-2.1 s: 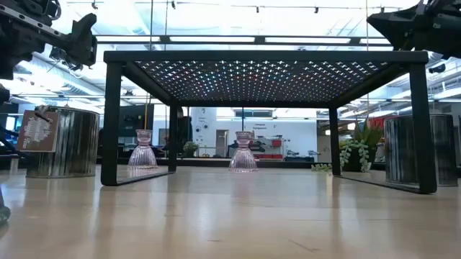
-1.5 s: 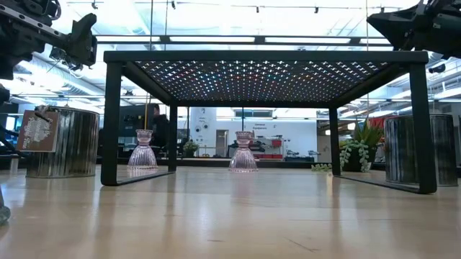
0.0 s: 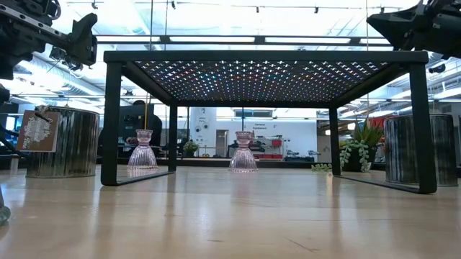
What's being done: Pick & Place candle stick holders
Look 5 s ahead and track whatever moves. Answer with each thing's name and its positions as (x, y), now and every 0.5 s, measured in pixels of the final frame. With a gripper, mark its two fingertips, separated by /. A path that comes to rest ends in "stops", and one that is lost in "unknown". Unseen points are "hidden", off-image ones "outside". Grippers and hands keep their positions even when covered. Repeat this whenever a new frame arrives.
robot's left gripper: (93, 18)/outside (94, 18)/outside (118, 36)/outside (125, 41)/(92, 9) stops
robot's right gripper: (369, 18)/(368, 19) (377, 4)/(376, 5) (361, 24)/(360, 25) (315, 38)/(315, 39) (305, 48)/(305, 49) (302, 49)/(302, 50) (281, 80)/(290, 87) (248, 107)/(262, 112) (243, 119)/(257, 125) (237, 128)/(250, 134) (235, 128)/(249, 133)

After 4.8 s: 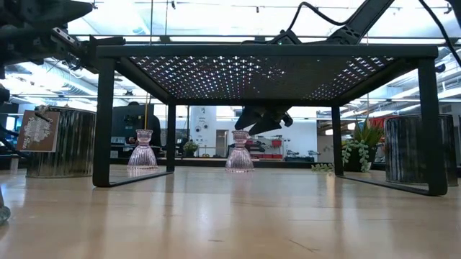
robot's right gripper: (234, 126)/(248, 133) (238, 130)/(250, 134) (245, 133)/(245, 133) (246, 130)/(246, 130) (249, 125)/(249, 125) (244, 123)/(250, 126) (241, 123)/(256, 130) (241, 125)/(256, 131) (241, 125)/(255, 132) (236, 130)/(250, 137) (242, 142)/(250, 145)

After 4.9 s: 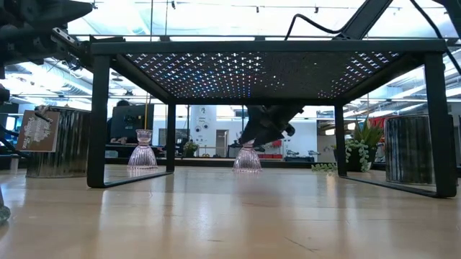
pink glass candlestick holder: (247, 153) (189, 150) (147, 149) (148, 150) stops
pink glass candlestick holder: (143, 150) (130, 150) (120, 150) stops
robot's left gripper: (125, 41)/(92, 9) (125, 41)/(92, 9) (125, 42)/(92, 9) (123, 39)/(86, 2) (130, 81)/(123, 56) (125, 110)/(132, 107) (130, 124)/(141, 126) (135, 132)/(149, 135) (142, 144)/(157, 147) (145, 151)/(155, 154) (157, 145)/(161, 146)
robot's right gripper: (239, 140)/(250, 145) (242, 138)/(242, 138) (239, 134)/(239, 134) (236, 124)/(236, 124) (248, 69)/(248, 70) (253, 51)/(253, 52) stops

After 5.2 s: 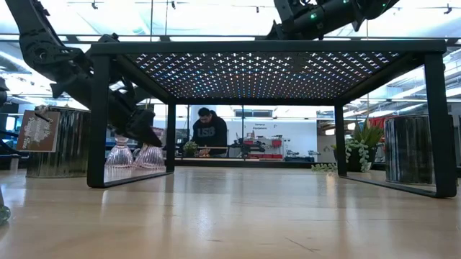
pink glass candlestick holder: (152, 149) (157, 101) (202, 61) (248, 21) (287, 33) (295, 38) (300, 46) (303, 53) stops
robot's left gripper: (156, 143)/(160, 145) (166, 97)/(170, 97) (198, 38)/(199, 31) (252, 22)/(256, 14) (290, 38)/(294, 30) (299, 43)/(303, 34) (304, 58)/(309, 47) (305, 58)/(311, 47) (304, 56)/(312, 41) (257, 39)/(262, 27) (151, 68)/(156, 67)
robot's right gripper: (252, 51)/(252, 52) (257, 61)/(257, 61) (274, 49)/(274, 49) (291, 50)/(291, 50) (302, 52)/(302, 52) (303, 50)/(304, 50) (303, 50)/(303, 50) (303, 50)/(304, 51) stops

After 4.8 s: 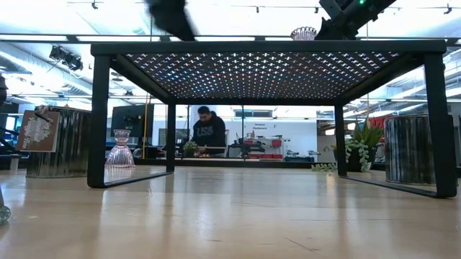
pink glass candlestick holder: (120, 150) (120, 150) (120, 150) (120, 150) (121, 150) (123, 150) (127, 150) (134, 150) (141, 150) (145, 150) (146, 150)
robot's left gripper: (192, 47)/(196, 42) (109, 94)/(119, 94) (95, 130)/(109, 128) (102, 127)/(115, 125) (97, 137)/(112, 138) (112, 140)/(125, 141) (122, 142)/(135, 142) (130, 146)/(142, 146) (143, 144)/(144, 144) (139, 147)/(146, 147) (137, 142)/(152, 142)

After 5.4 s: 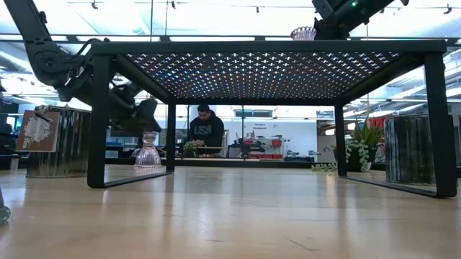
pink glass candlestick holder: (148, 150) (149, 151) (151, 151) (154, 146) (157, 141) (164, 107) (175, 31) (216, 33) (252, 35) (256, 36) (261, 40)
robot's left gripper: (146, 133)/(161, 131) (144, 138)/(158, 137) (153, 144)/(168, 144) (156, 153)/(166, 155) (163, 150)/(169, 151) (170, 115)/(176, 113) (194, 43)/(196, 36) (239, 37)/(242, 29) (270, 45)/(275, 37) (271, 46)/(276, 37) (278, 54)/(284, 44)

